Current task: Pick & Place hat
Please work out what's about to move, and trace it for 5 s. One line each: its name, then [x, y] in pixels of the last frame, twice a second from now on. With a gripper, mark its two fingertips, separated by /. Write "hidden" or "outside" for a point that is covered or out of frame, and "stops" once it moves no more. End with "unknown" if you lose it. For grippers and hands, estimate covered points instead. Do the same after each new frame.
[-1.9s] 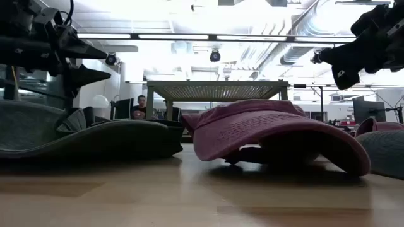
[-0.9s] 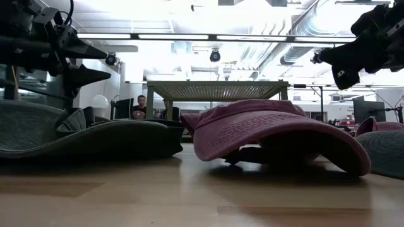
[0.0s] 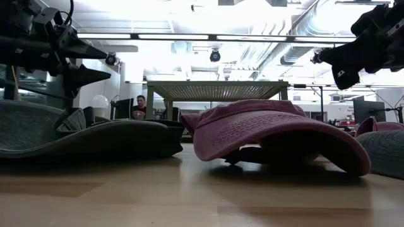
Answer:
robot's right gripper: [316, 64]/[316, 64] [316, 63]/[316, 64] [316, 64]/[316, 64] [316, 62]/[316, 62] [319, 36]/[319, 37] [342, 62]/[342, 63] [349, 79]/[357, 81] [344, 105]/[372, 101] [354, 127]/[386, 122] [355, 132]/[386, 127] [363, 132]/[377, 130]

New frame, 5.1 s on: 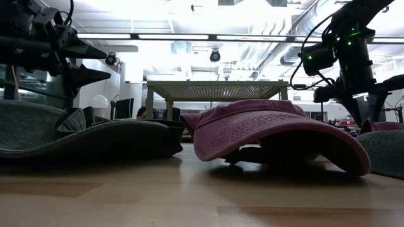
maroon baseball cap: [379, 134] [376, 133] [376, 119] [371, 95] [353, 64] [312, 38] [282, 6] [262, 11] [246, 8] [246, 8] [248, 11]
robot's left gripper: [110, 79]/[107, 60] [110, 79]/[107, 60] [110, 79]/[107, 60] [110, 79]/[107, 60] [110, 79]/[107, 60] [110, 79]/[107, 60] [111, 79]/[107, 60] [115, 65]/[112, 44] [123, 23]/[120, 2] [165, 9]/outside outside
robot's right gripper: [364, 132]/[376, 130] [368, 130]/[369, 130] [365, 102]/[365, 102] [351, 68]/[351, 68] [333, 41]/[333, 41] [303, 15]/[303, 15] outside outside outside outside outside

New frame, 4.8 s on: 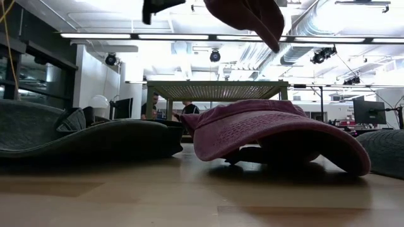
maroon baseball cap: [248, 11] [249, 11] [248, 12] [242, 14] [219, 18] [207, 13] [201, 9] [203, 7] [202, 5] [208, 4] [213, 3]
robot's right gripper: outside outside outside outside outside outside outside outside/[219, 4] outside/[208, 5] [202, 0]/[204, 2] outside

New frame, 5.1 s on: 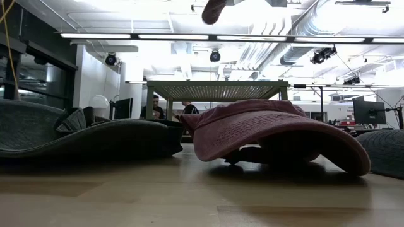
maroon baseball cap: [215, 3] hidden hidden hidden hidden hidden hidden [268, 1] stops

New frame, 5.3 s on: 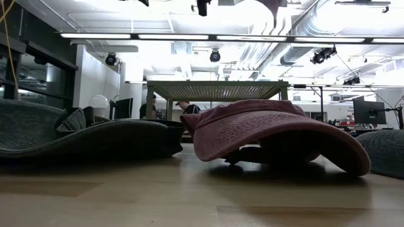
maroon baseball cap: [269, 3] [259, 11] [247, 30] [246, 45] [244, 53] [246, 61] [246, 66] [245, 69] [244, 72] [243, 74] [244, 75]
robot's right gripper: outside outside [249, 1]/[249, 2] [249, 17]/[248, 18] [241, 31]/[241, 32] [242, 42]/[242, 43] [238, 58]/[238, 59] [239, 68]/[240, 69] stops

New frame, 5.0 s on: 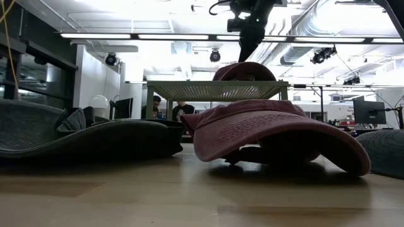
dark grey-green cap: [389, 153] [389, 153] [389, 153] [389, 153] [389, 153] [389, 153] [389, 153] [390, 153] [395, 154] [399, 154] [399, 154]
robot's right gripper: [239, 70]/[239, 71] [245, 59]/[247, 60] [272, 33]/[272, 38] [308, 23]/[304, 34] [360, 63]/[343, 76] [391, 109]/[356, 124] outside/[370, 145] outside/[380, 145] [402, 135]/[394, 138] outside outside/[393, 137]

